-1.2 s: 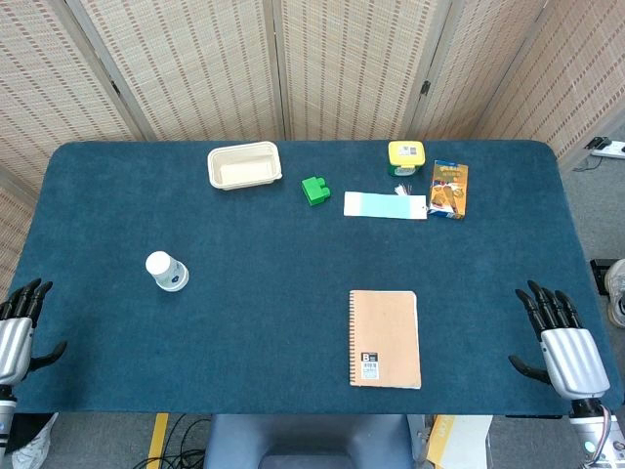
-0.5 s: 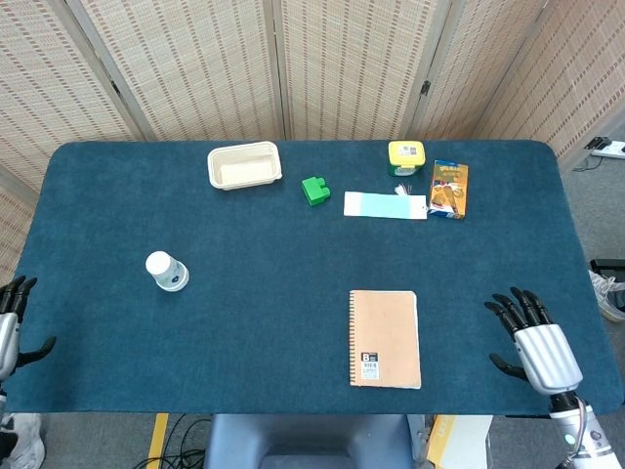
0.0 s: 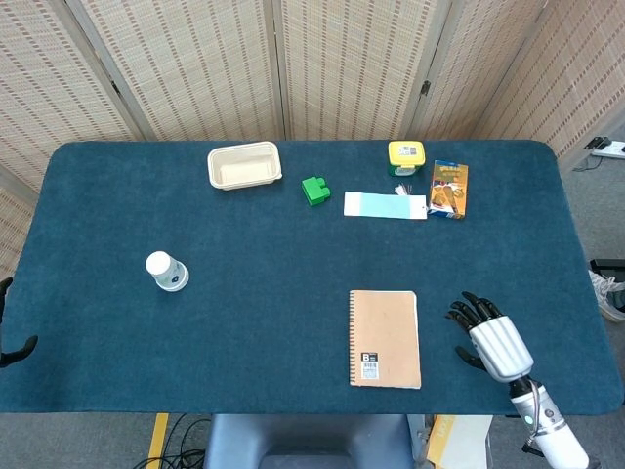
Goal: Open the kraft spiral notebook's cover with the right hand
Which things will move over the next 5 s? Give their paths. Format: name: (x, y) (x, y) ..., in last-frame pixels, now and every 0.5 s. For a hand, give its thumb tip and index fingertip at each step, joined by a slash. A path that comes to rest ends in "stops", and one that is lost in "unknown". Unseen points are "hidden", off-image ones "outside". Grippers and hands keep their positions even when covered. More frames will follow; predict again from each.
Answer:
kraft spiral notebook: (385, 339) (385, 339) (384, 338) (383, 338) (383, 338) (382, 338) (380, 337) (378, 334) (368, 333) (351, 336) (347, 337)
left robot hand: (36, 337)/(12, 278) (14, 341)/(0, 283) (4, 344)/(0, 285) (2, 344)/(0, 286) (1, 345)/(0, 286) (3, 345)/(0, 286) (1, 345)/(0, 286) outside outside outside (19, 343)/(0, 284)
right robot hand: (456, 348)/(446, 316) (434, 342)/(421, 311) (420, 337)/(405, 308) (415, 336)/(400, 308) (416, 337)/(400, 308) (418, 338)/(403, 309) (412, 336)/(396, 306) (394, 328)/(376, 298) (362, 320)/(337, 280) (337, 312)/(311, 263) (389, 308)/(372, 254)

